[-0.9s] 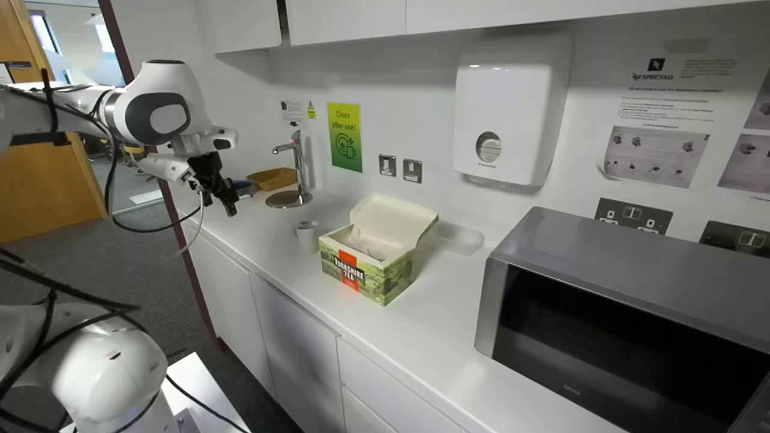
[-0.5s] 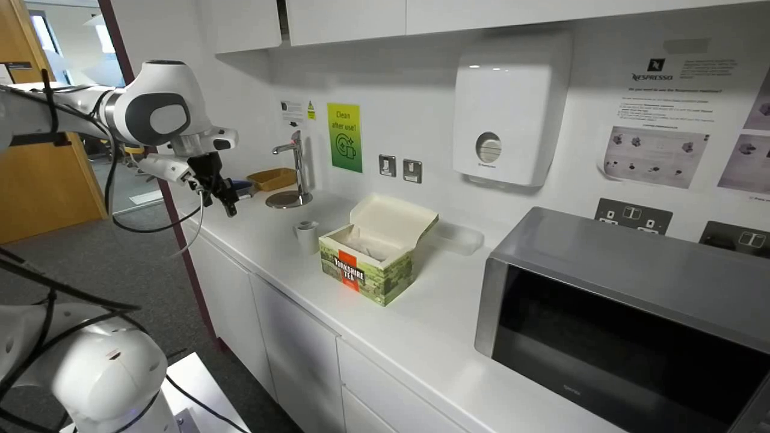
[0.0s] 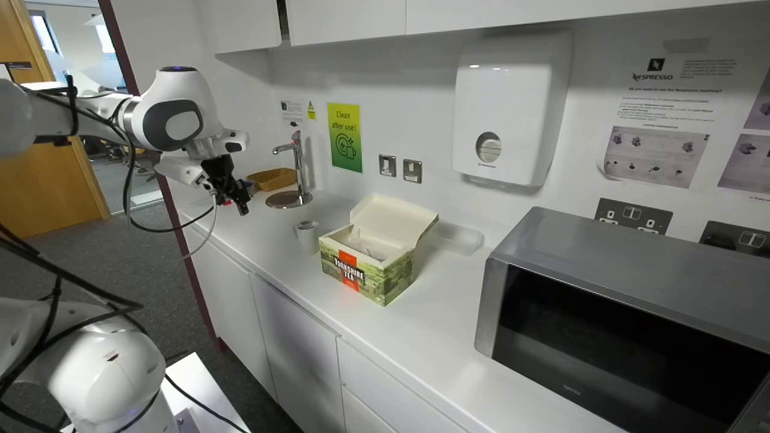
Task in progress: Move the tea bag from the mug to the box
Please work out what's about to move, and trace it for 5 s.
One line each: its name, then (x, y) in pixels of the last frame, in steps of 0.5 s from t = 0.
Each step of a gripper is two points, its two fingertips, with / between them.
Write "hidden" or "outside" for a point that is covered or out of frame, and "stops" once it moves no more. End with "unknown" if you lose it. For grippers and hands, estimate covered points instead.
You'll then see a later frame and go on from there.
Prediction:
gripper: (246, 214)/(224, 205) (275, 206)/(261, 191) (281, 212)/(273, 195) (283, 215)/(274, 197) (287, 221)/(281, 203) (293, 222)/(287, 204) (301, 221)/(296, 203) (304, 224)/(299, 206) (305, 227)/(300, 209) (305, 224)/(303, 216) (304, 220)/(304, 220)

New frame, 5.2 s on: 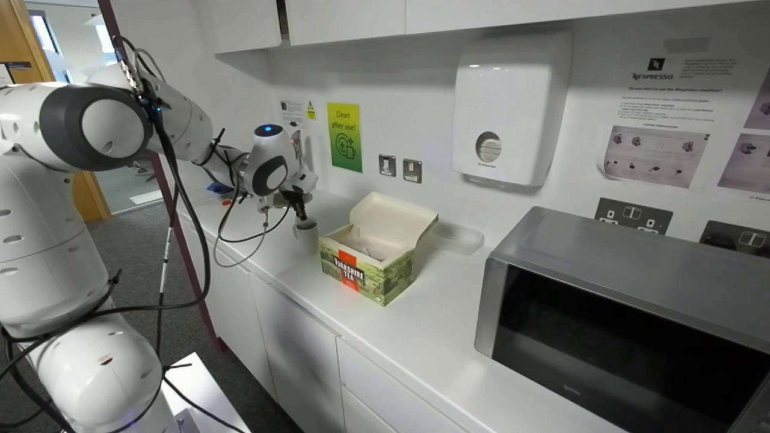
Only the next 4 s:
white tea bag: (308, 227) (303, 209) (310, 192) (334, 185) (358, 192) (365, 214) (372, 236) (375, 245) (372, 247)
gripper: (305, 219)/(305, 219) (299, 205)/(299, 204) (304, 186)/(303, 186) (329, 176)/(329, 176) (358, 185)/(358, 185) (364, 211)/(364, 211) (369, 230)/(369, 230) (371, 238)/(371, 238) (369, 241)/(369, 232)

